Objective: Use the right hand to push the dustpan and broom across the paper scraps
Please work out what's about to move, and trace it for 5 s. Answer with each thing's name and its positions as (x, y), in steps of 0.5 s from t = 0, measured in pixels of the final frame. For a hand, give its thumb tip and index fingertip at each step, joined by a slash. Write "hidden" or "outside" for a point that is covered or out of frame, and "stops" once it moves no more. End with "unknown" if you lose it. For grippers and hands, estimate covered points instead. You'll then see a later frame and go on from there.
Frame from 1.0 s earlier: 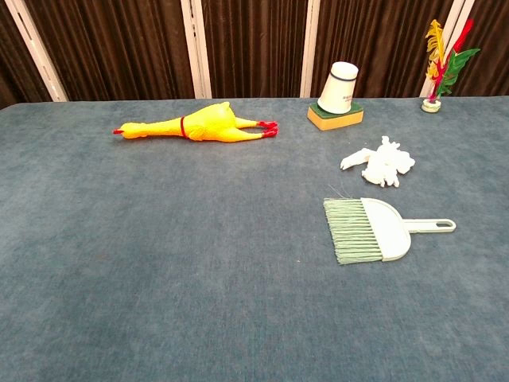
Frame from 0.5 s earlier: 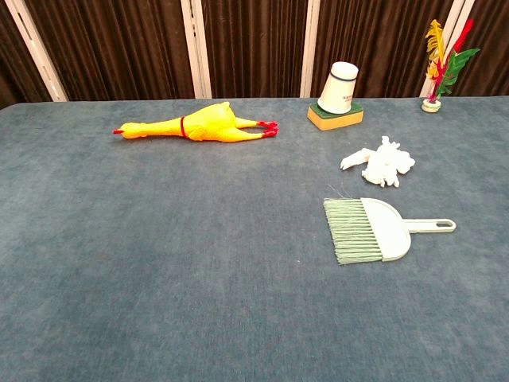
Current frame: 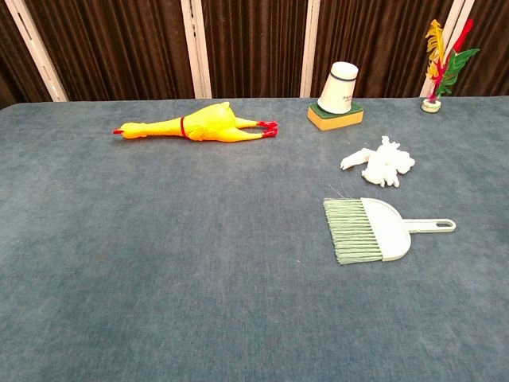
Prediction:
pale green hand broom: (377, 230) (377, 230) (377, 230) (377, 230) (377, 230) (378, 227) (379, 209) (369, 169) (363, 142) (391, 146) (437, 132)
right robot hand: outside (483, 209)/(468, 174) (458, 231)/(448, 202) (445, 238)/(438, 213) (439, 239)/(432, 217) (436, 236)/(433, 217) (439, 213)/(441, 198) (430, 174)/(433, 161) (421, 144)/(424, 132) (447, 134)/(448, 122) (469, 130)/(468, 119)

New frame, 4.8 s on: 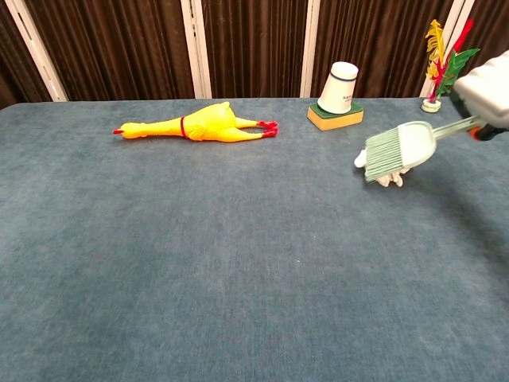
pale green hand broom: (410, 147) (477, 110) (396, 112) (367, 151) (436, 149) (491, 135) (478, 123) (423, 171) (398, 223) (393, 243) (392, 251)
crumpled white paper scraps: (387, 162) (391, 159) (391, 160) (392, 160) (411, 161) (428, 160) (433, 162) stops
right robot hand: (469, 130)/(468, 119) outside (457, 91)/(452, 75) (420, 127)/(417, 115) outside outside outside (472, 150)/(471, 141) (465, 176)/(454, 158) (481, 187)/(457, 149) (507, 181)/(476, 123)

